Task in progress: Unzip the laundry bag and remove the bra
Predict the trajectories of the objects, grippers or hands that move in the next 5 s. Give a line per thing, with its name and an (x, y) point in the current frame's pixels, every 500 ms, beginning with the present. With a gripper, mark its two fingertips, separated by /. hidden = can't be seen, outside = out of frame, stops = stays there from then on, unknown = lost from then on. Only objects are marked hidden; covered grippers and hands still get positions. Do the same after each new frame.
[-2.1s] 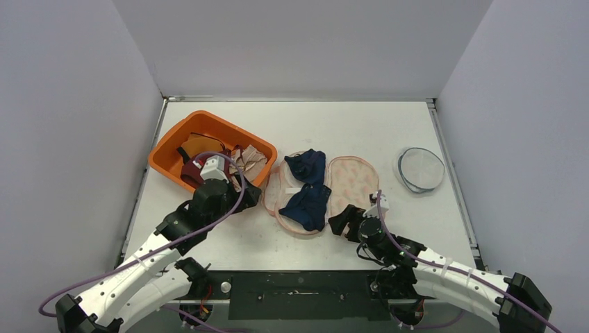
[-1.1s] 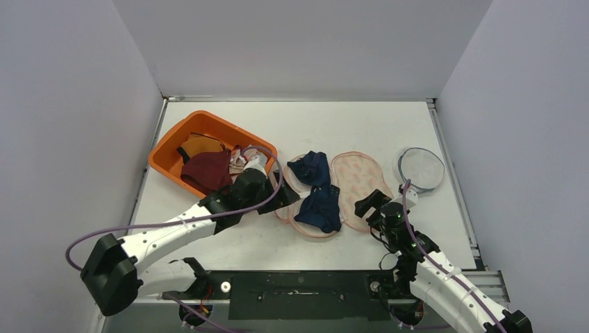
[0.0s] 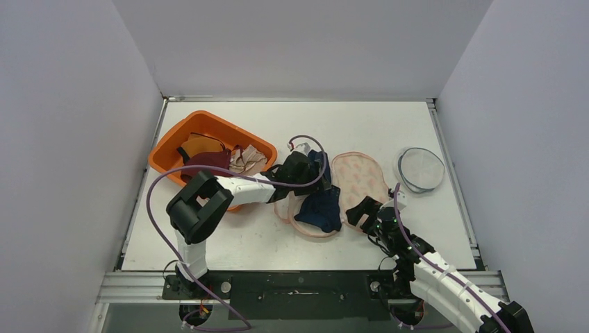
navy blue bra: (318, 193) (321, 193) (322, 193) (325, 193) (328, 194) (328, 195) (328, 196) (328, 196) (329, 197) stops
pink mesh laundry bag: (333, 196) (335, 196) (337, 196) (339, 197) (343, 198) (343, 198) (343, 199) (343, 199) (343, 199) (347, 200) (349, 201)
robot's left gripper: (316, 189)/(330, 186) (319, 189)/(336, 186) (323, 189)/(329, 187) (323, 192)/(331, 190) (328, 192)/(328, 192) (325, 190)/(325, 190) (313, 197)/(317, 197) (304, 186)/(324, 183) (322, 190)/(339, 191) (326, 191)/(341, 193) (337, 192)/(340, 193)

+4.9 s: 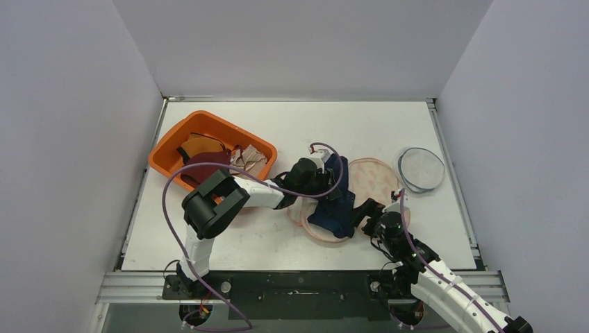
navy blue bra: (333, 198) (333, 200) (333, 203) (333, 207) (333, 211) (334, 211) (334, 211) (335, 213) (334, 212) (332, 219) (331, 222)
pink mesh laundry bag: (349, 201) (348, 202) (348, 204) (348, 207) (348, 209) (349, 209) (350, 210) (350, 211) stops
robot's left gripper: (334, 192)/(341, 193) (333, 194)/(344, 196) (332, 199)/(339, 201) (333, 205)/(333, 205) (325, 207)/(336, 213) (332, 204)/(340, 210) (333, 212)/(337, 216) (335, 212)/(335, 212) (334, 205)/(334, 205) (326, 216)/(326, 216) (326, 222)/(326, 222)
robot's right gripper: (348, 212)/(365, 219) (348, 212)/(365, 219) (349, 211)/(366, 218) (349, 211)/(366, 218) (349, 210)/(366, 218) (349, 210)/(366, 218) (349, 211)/(366, 218) (349, 211)/(366, 218) (350, 210)/(367, 218) (349, 210)/(366, 218) (339, 195)/(355, 203)

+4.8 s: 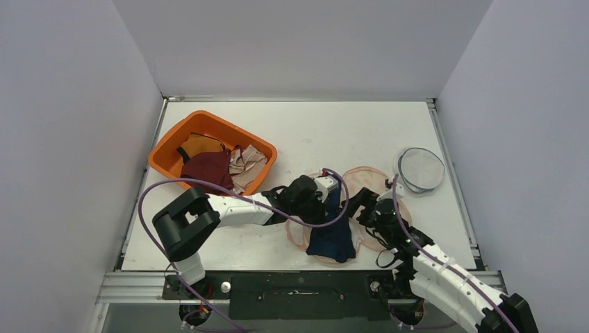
navy blue bra: (331, 222) (331, 222) (330, 221) (327, 219) (323, 211) (322, 206) (322, 208) (321, 209) (319, 209) (318, 209) (315, 214)
pink mesh laundry bag: (350, 214) (349, 216) (347, 216) (345, 214) (344, 212) (343, 212) (343, 212) (343, 211) (342, 210) (341, 209) (334, 210)
robot's left gripper: (326, 220)/(326, 220) (323, 226)/(323, 226) (324, 226)/(324, 226) (323, 221)/(323, 221) (321, 199)/(321, 199) (320, 206)/(320, 206) (312, 206)/(322, 209) (292, 212)/(302, 213) (286, 213)/(296, 214) stops
robot's right gripper: (343, 202)/(360, 210) (338, 184)/(350, 191) (331, 184)/(338, 188) (333, 180)/(333, 180) (338, 172)/(348, 175) (338, 183)/(351, 188) (339, 193)/(351, 198) (326, 181)/(337, 186) (320, 181)/(327, 185) (317, 180)/(324, 183) (311, 186)/(316, 188)

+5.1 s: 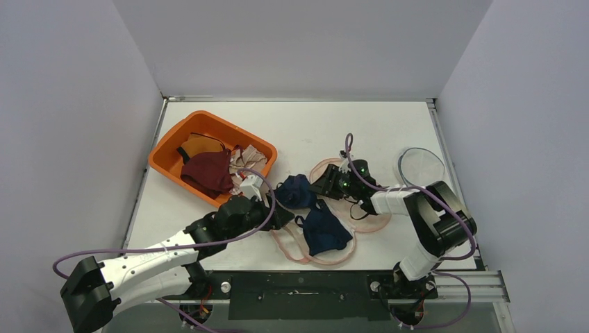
navy blue bra: (315, 215) (315, 215) (317, 214) (320, 205) (320, 203) (321, 203) (321, 203) (321, 203) (327, 205) stops
pink mesh laundry bag: (332, 211) (332, 211) (331, 211) (340, 208) (342, 207) stops
robot's left gripper: (283, 215)/(293, 215) (284, 222)/(294, 222) (294, 225)/(298, 225) (302, 203)/(305, 203) (300, 203)/(303, 203) (301, 206)/(304, 206) (301, 207)/(305, 207) (302, 206)/(305, 206) (299, 202)/(305, 202) (283, 185)/(303, 183) (311, 198)/(322, 205)
robot's right gripper: (309, 187)/(315, 189) (323, 193)/(331, 196) (341, 210)/(350, 214) (341, 223)/(351, 228) (339, 192)/(352, 200) (330, 185)/(339, 192) (327, 183)/(335, 189) (325, 186)/(327, 187) (333, 179)/(333, 179) (334, 182)/(334, 182) (332, 189)/(332, 189)

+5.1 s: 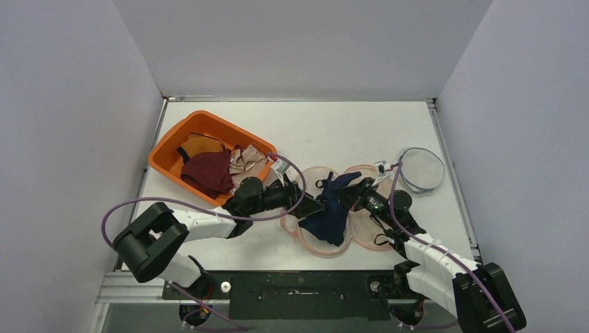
navy blue bra: (330, 208) (330, 208) (330, 206) (330, 208) (331, 210) (336, 211) (340, 210) (333, 208) (286, 164) (229, 155) (210, 166)
robot's left gripper: (315, 198)/(324, 206) (322, 201)/(331, 209) (326, 198)/(335, 207) (324, 194)/(334, 205) (329, 202)/(336, 210) (333, 203)/(340, 212) (339, 208)/(341, 211) (337, 206)/(337, 206) (310, 166)/(310, 166) (221, 141)/(221, 141) (208, 150)/(208, 150)
robot's right gripper: (332, 189)/(332, 189) (332, 190)/(332, 190) (332, 189)/(332, 189) (333, 192)/(333, 192) (334, 192)/(334, 192) (334, 192)/(334, 192) (333, 192)/(333, 192) (331, 188)/(340, 188) (351, 181)/(366, 177) (349, 189)/(365, 187) (344, 198)/(359, 198)

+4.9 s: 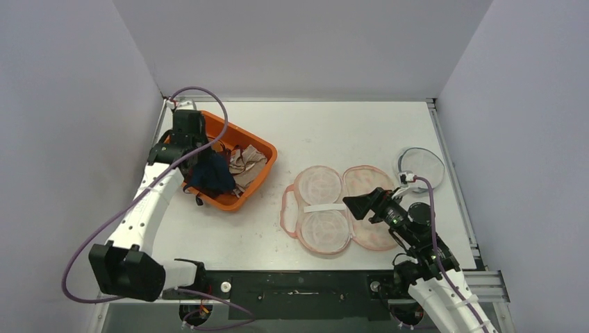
navy blue bra: (210, 167) (210, 160) (214, 163) (219, 165) (225, 169) (226, 165) (227, 165) (227, 165) (227, 165) (226, 167) (225, 169)
robot's left gripper: (206, 150)/(206, 149) (203, 140)/(204, 140) (189, 117)/(189, 117) (208, 143)/(209, 143) (213, 158)/(229, 150) (203, 144)/(224, 132) (214, 162)/(222, 142) (221, 154)/(223, 136) (192, 139)/(199, 125) (243, 147)/(244, 146) (234, 154)/(235, 153)

